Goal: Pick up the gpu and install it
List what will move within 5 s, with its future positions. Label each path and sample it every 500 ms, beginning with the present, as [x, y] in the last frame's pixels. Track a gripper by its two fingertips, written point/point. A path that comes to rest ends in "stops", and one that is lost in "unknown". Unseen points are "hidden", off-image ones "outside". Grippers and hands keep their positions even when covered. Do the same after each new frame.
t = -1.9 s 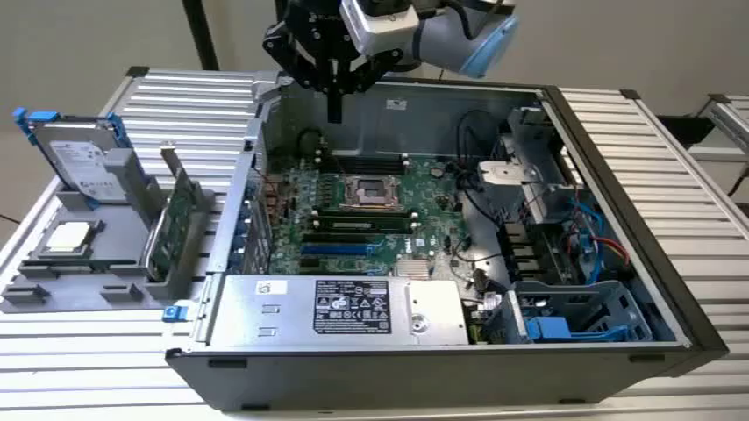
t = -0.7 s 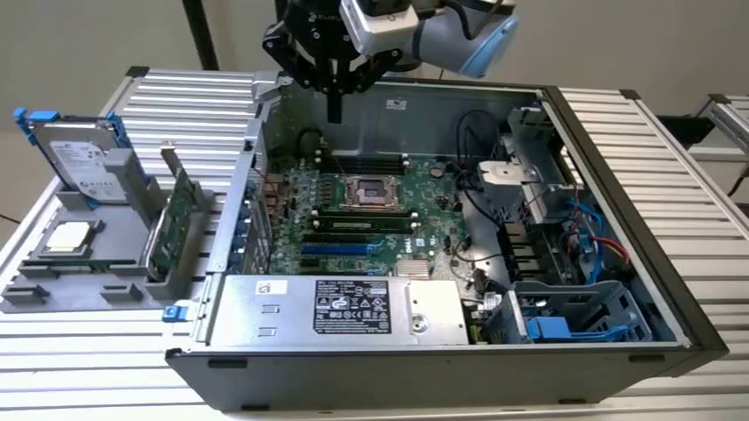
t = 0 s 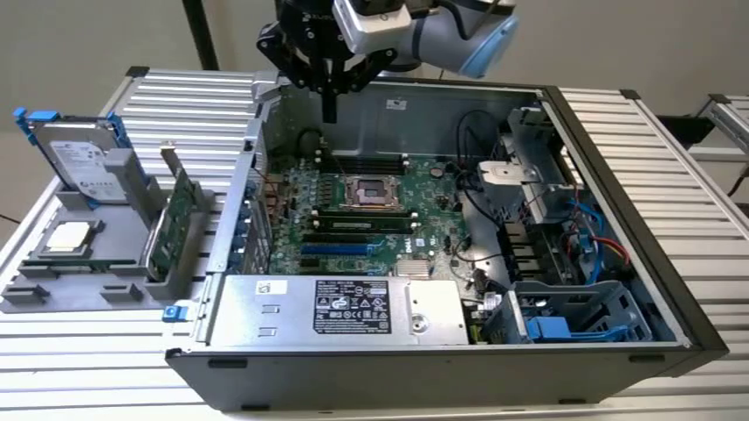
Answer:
gripper: [335, 119]/[335, 119] [331, 119]/[331, 119] [327, 119]/[327, 119] [324, 119]/[324, 119] [320, 119]/[320, 119] [317, 119]/[317, 119] [314, 119]/[314, 119] [311, 119]/[311, 119] [308, 119]/[308, 119] [305, 119]/[305, 119] [302, 118]/[302, 118]

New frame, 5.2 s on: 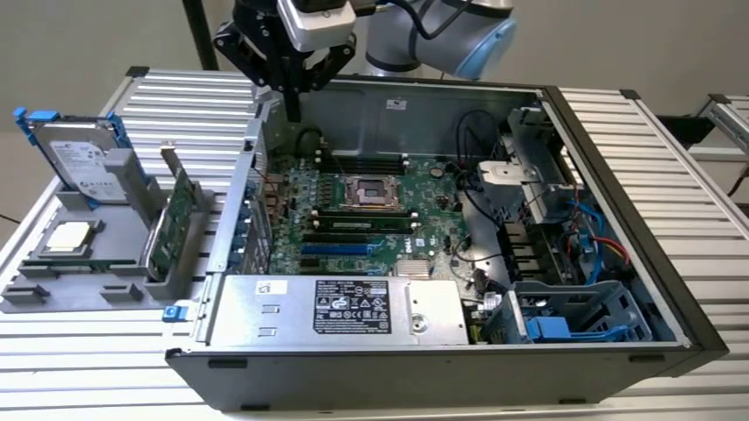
gripper: [300, 118]/[300, 118] [295, 118]/[295, 118] [291, 118]/[291, 118] [286, 118]/[286, 118] [283, 118]/[283, 118] [278, 118]/[278, 118] [275, 118]/[275, 118] [271, 118]/[271, 118] [268, 117]/[268, 117] [263, 117]/[263, 117] [259, 117]/[259, 117]

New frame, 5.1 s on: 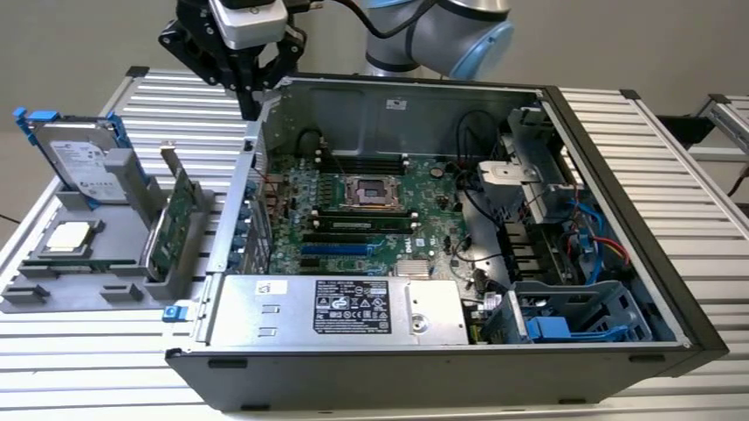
gripper: [258, 117]/[258, 117] [254, 117]/[254, 117] [250, 117]/[250, 117] [246, 117]/[246, 117] [242, 117]/[242, 117] [238, 117]/[238, 117] [234, 117]/[234, 117] [229, 116]/[229, 116] [224, 116]/[224, 116] [221, 117]/[221, 117] [217, 118]/[217, 118]

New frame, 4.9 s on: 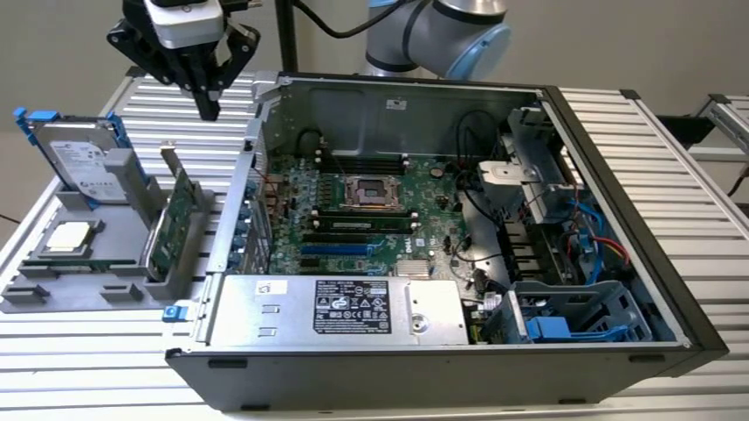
gripper: [218, 117]/[218, 117] [212, 118]/[212, 118] [207, 118]/[207, 118] [202, 119]/[202, 119] [198, 119]/[198, 119] [193, 119]/[193, 119] [189, 119]/[189, 119] [184, 118]/[184, 118] [180, 118]/[180, 118] [176, 118]/[176, 118] [171, 118]/[171, 118]

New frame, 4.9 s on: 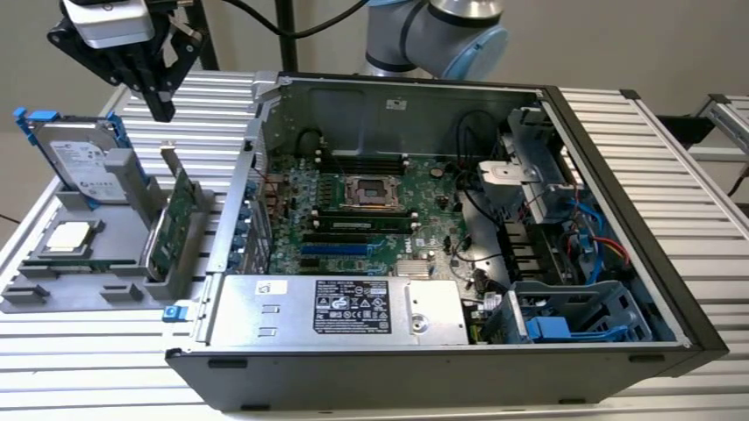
gripper: [172, 118]/[172, 118] [168, 118]/[168, 118] [164, 118]/[164, 118] [160, 118]/[160, 118] [156, 118]/[156, 118] [151, 118]/[151, 118] [148, 118]/[148, 118] [144, 118]/[144, 118] [140, 118]/[140, 118] [137, 117]/[137, 117] [134, 117]/[134, 117]

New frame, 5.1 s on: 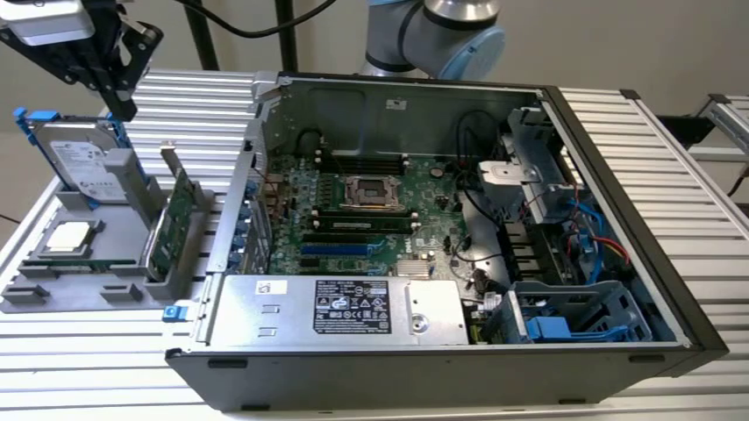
gripper: [134, 117]/[134, 117] [134, 117]/[134, 117] [134, 117]/[134, 117] [171, 109]/[85, 105] [171, 109]/[85, 105] [171, 110]/[85, 105] [172, 110]/[87, 105] stops

